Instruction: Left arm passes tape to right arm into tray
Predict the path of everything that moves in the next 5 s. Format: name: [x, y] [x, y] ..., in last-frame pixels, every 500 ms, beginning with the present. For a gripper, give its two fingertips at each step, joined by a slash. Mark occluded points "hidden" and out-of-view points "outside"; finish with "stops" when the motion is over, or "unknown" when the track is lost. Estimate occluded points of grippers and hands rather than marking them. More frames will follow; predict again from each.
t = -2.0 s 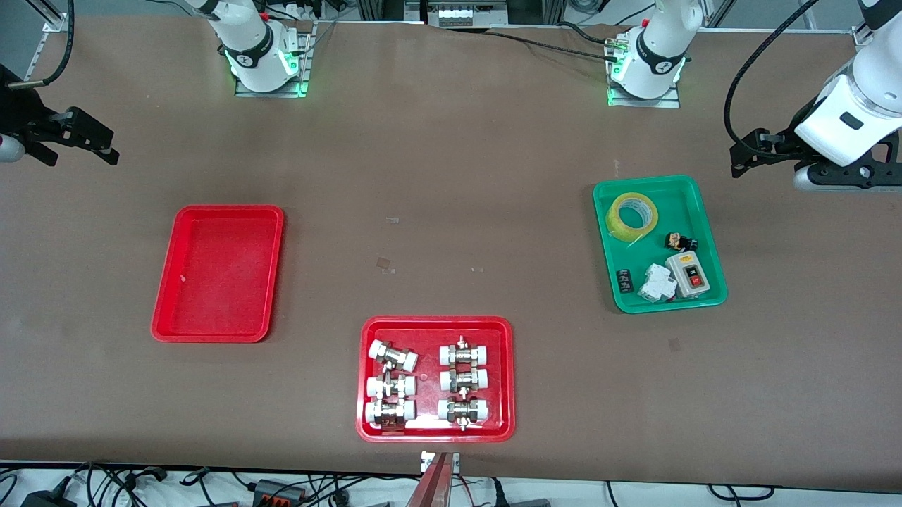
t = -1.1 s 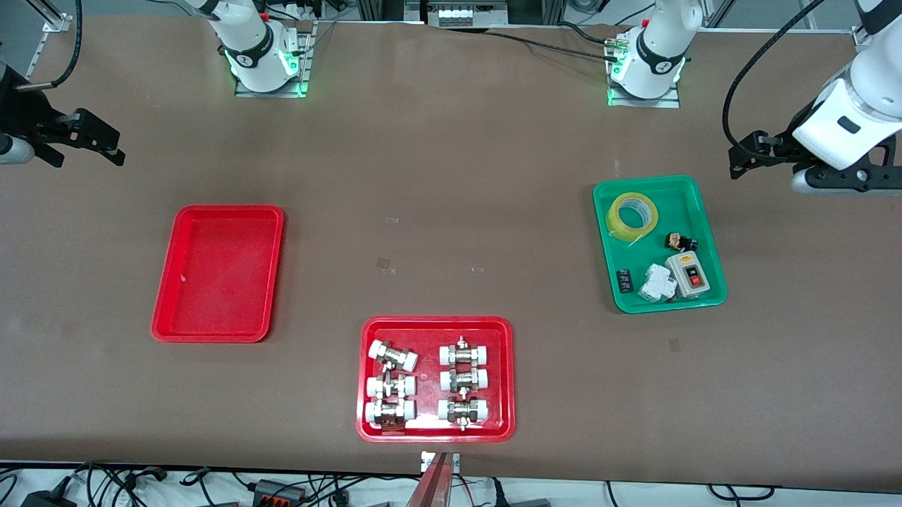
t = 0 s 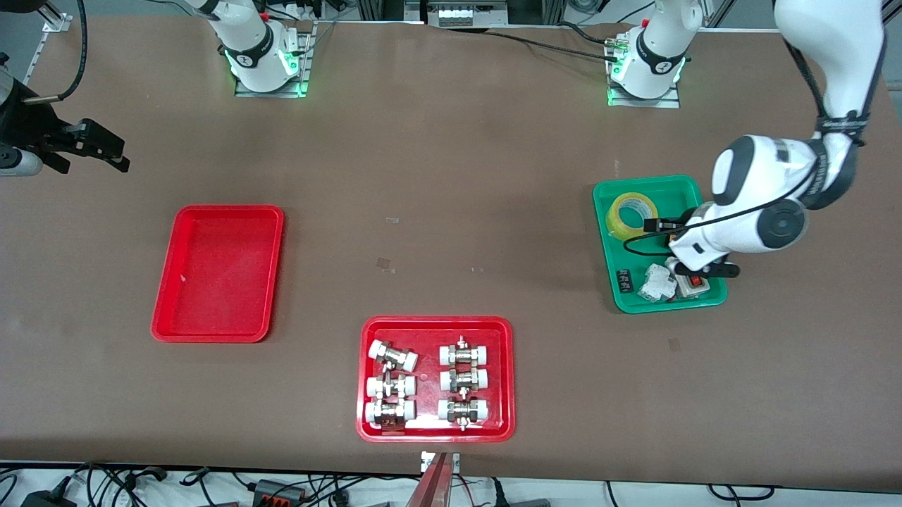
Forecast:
yellow tape roll: [631, 215] [631, 215] [631, 215] [632, 215] [637, 213] [639, 209] [598, 206] [527, 227] [472, 249] [431, 262] [419, 260]
robot's left gripper: [649, 227]/[688, 229] [637, 217]/[673, 219] [632, 209]/[667, 210] [637, 209]/[671, 210] [647, 209]/[660, 210] [666, 211]/[674, 212] [625, 203]/[635, 208] [540, 237]/[549, 241] [491, 261]/[501, 265] [444, 266]/[453, 270] [418, 254]/[427, 257]
robot's right gripper: [69, 168]/[124, 167] [69, 168]/[124, 168] [69, 168]/[124, 168] [69, 168]/[124, 168] [69, 169]/[124, 168] [68, 169]/[123, 168] [69, 175]/[124, 174] [87, 184]/[139, 183] [170, 194]/[213, 187] [207, 208]/[242, 189] [305, 274]/[333, 248]

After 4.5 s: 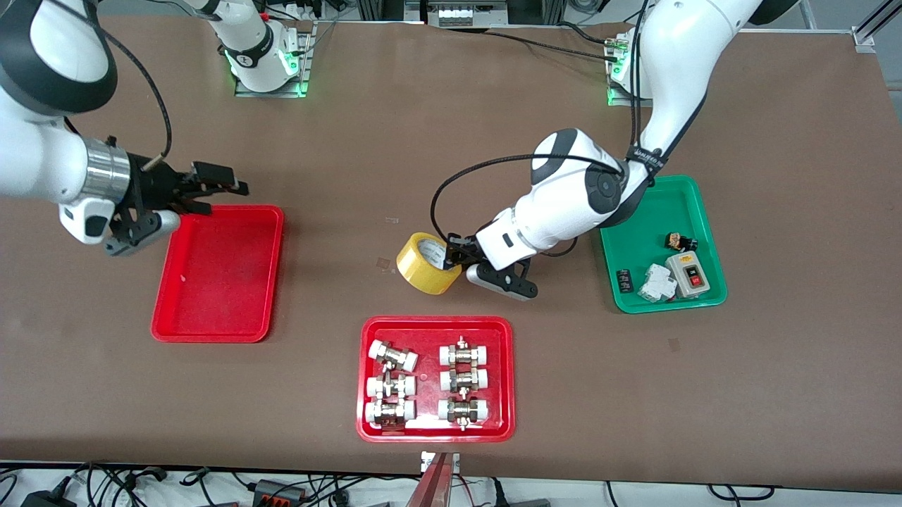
yellow tape roll: [428, 263] [419, 260] [409, 257] [404, 256] [406, 259] [407, 261] stops
robot's left gripper: [444, 267]/[452, 270] [417, 253]/[425, 256] [415, 253]/[424, 255] [418, 257]/[427, 259] [420, 259]/[429, 261] [421, 259]/[429, 261] [424, 263]/[433, 265] [424, 264]/[433, 266] [424, 264]/[433, 266] [424, 265]/[435, 267] [434, 272]/[463, 277]
robot's right gripper: [212, 210]/[246, 191] [313, 276]/[341, 250] [361, 276]/[387, 249] [363, 277]/[388, 249] [368, 276]/[393, 248] [376, 276]/[401, 248] [381, 273]/[402, 250] [387, 269]/[402, 252] stops

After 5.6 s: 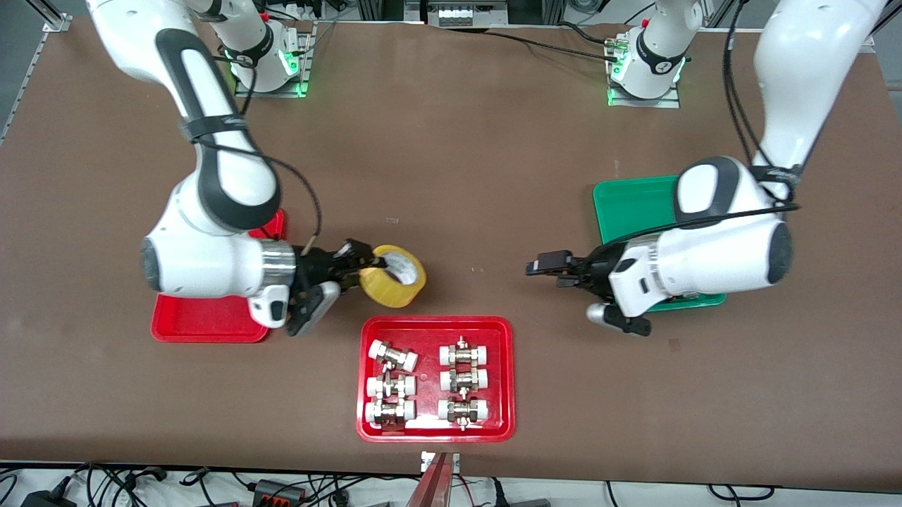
yellow tape roll: [393, 276] [255, 305] [228, 289] [225, 285] [223, 289] stops
robot's left gripper: [526, 269]/[555, 281] [596, 207]/[634, 230] [624, 179]/[665, 202] [667, 169]/[713, 191] [664, 168]/[710, 191] [676, 183]/[726, 202] [763, 195]/[823, 201] [748, 190]/[807, 194] [752, 192]/[812, 195] [765, 202]/[824, 203] [763, 202]/[822, 204]
robot's right gripper: [369, 280]/[383, 264] [232, 302]/[243, 294] [202, 283]/[208, 280] [209, 278]/[216, 275] [206, 276]/[220, 270] [186, 288]/[211, 276] [140, 278]/[179, 268] [90, 256]/[144, 251] [48, 236]/[107, 237] [36, 213]/[97, 215] [54, 202]/[112, 204]

